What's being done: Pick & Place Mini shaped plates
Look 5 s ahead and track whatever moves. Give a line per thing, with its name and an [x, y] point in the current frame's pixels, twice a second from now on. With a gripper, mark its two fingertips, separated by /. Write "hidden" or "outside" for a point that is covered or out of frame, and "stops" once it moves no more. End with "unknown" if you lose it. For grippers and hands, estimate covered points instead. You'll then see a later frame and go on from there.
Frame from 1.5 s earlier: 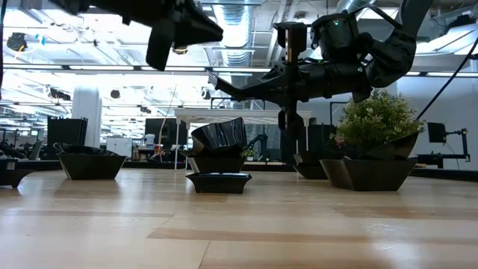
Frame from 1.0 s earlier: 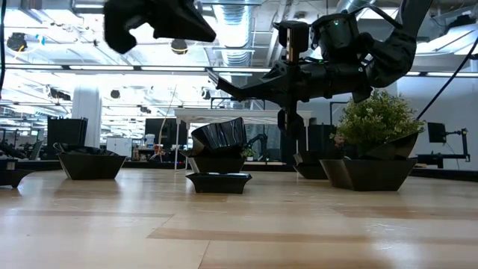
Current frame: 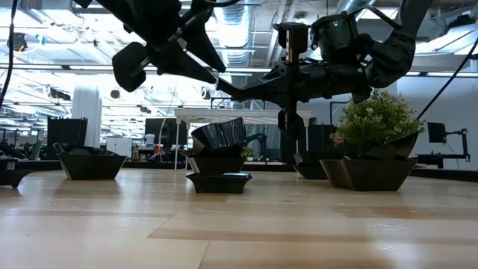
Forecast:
small black square plate: [227, 86] [227, 86] [227, 85] [228, 85] [228, 84] [219, 82] [207, 80] [199, 85] [199, 97] [198, 103] [196, 108]
robot's left gripper: [224, 78]/[216, 88] [221, 76]/[215, 82] [216, 82]/[215, 82] [215, 81]/[215, 82] [215, 81]/[215, 81] [209, 48]/[209, 49] [194, 63]/[194, 63] [201, 93]/[201, 93] [198, 99]/[198, 99] [200, 103]/[200, 104] [198, 111]/[198, 111]
robot's right gripper: [240, 92]/[240, 92] [240, 92]/[240, 92] [240, 92]/[240, 92] [240, 90]/[240, 93] [241, 79]/[241, 99] [246, 88]/[247, 106] [246, 89]/[247, 105] [243, 80]/[242, 98] stops

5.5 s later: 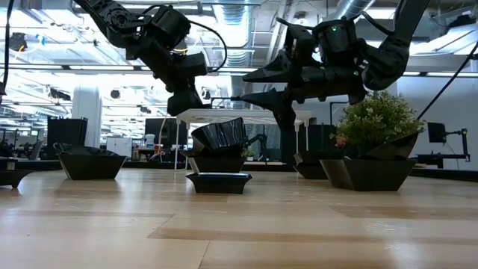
robot's left gripper: [200, 110]/[200, 111] [200, 107]/[200, 113] [186, 63]/[189, 69] [153, 69]/[151, 63] [133, 64]/[130, 55] [143, 67]/[139, 59] [160, 39]/[155, 26] [155, 27]/[151, 8] [160, 23]/[156, 1] stops
robot's right gripper: [242, 80]/[241, 97] [242, 80]/[241, 97] [242, 80]/[241, 97] [246, 63]/[243, 81] [297, 11]/[279, 30] [295, 13]/[279, 28] [265, 61]/[254, 70] [227, 140]/[220, 130] [227, 151]/[222, 141] [225, 178]/[220, 165] [222, 179]/[219, 169]

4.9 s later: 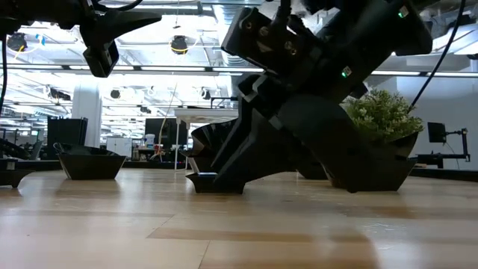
small black square plate: [219, 182] [214, 177] [210, 171] [217, 134] [241, 49] hidden hidden hidden [270, 3] [267, 3] [264, 3]
robot's left gripper: [161, 24]/[158, 2] [161, 24]/[158, 2] [161, 24]/[158, 2] [154, 17]/outside outside outside outside outside outside outside outside
robot's right gripper: [221, 179]/[218, 167] [222, 175]/[221, 174] [223, 169]/[223, 169] [225, 99]/[225, 99] outside outside outside outside outside outside outside

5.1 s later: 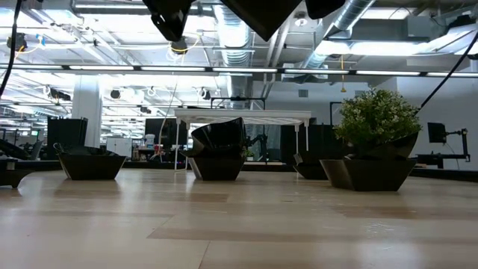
small black square plate: [263, 3] [261, 1] [259, 1] [256, 3] [252, 7] [242, 24] [205, 35] [193, 61] [200, 81] [198, 90] [199, 91]
robot's left gripper: outside outside outside outside outside [234, 3]/[234, 2] [190, 22]/[190, 22] [191, 65]/[191, 65] [201, 86]/[201, 86] [198, 92]/[198, 92] [198, 94]/[198, 94]
robot's right gripper: outside outside outside outside outside outside [333, 50]/[329, 50] [300, 74]/[301, 70] [285, 87]/[288, 83] [270, 86]/[273, 81] [265, 95]/[268, 92]

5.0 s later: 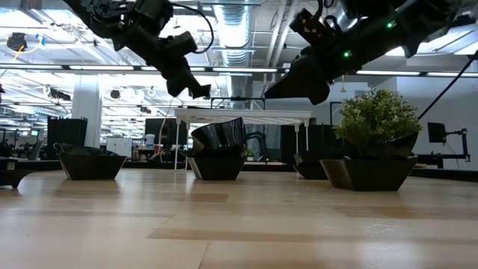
small black square plate: [199, 91] [200, 95] [201, 99] [201, 102] [200, 103] [199, 105] stops
robot's left gripper: [198, 94]/[198, 94] [200, 106]/[200, 106] [201, 102]/[201, 103] [198, 106]/[198, 107] [198, 106]/[198, 107] [197, 105]/[198, 108] [193, 103]/[194, 108] [201, 101]/[202, 106] [171, 74]/[168, 76] [51, 133]/[31, 133] outside
robot's right gripper: [265, 95]/[268, 92] [270, 103]/[272, 99] [273, 109]/[275, 105] [273, 109]/[275, 105] [273, 109]/[275, 106] [273, 109]/[275, 106] [273, 109]/[275, 106] [274, 110]/[276, 106] [274, 107]/[276, 103] stops

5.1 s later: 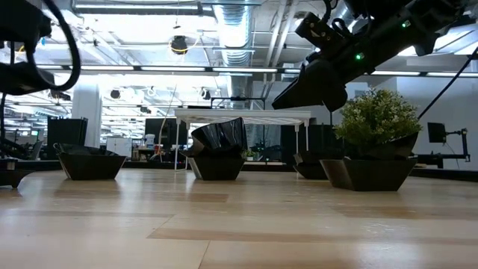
small black square plate: [4, 178] [4, 178] [4, 178] [4, 178] [4, 178] [2, 174] [3, 155] [86, 59] [164, 64] [188, 51] [195, 75]
robot's left gripper: outside outside outside outside outside outside outside [76, 48]/[76, 48] [168, 73]/[168, 73] [184, 50]/[184, 50] [203, 87]/[203, 87]
robot's right gripper: [273, 106]/[275, 102] [275, 108]/[276, 104] [275, 109]/[277, 105] [275, 109]/[277, 105] [275, 109]/[277, 105] [275, 109]/[277, 105] [275, 109]/[277, 105] [274, 110]/[275, 107] [274, 110]/[275, 106] [276, 115]/[277, 110] [277, 120]/[278, 115]

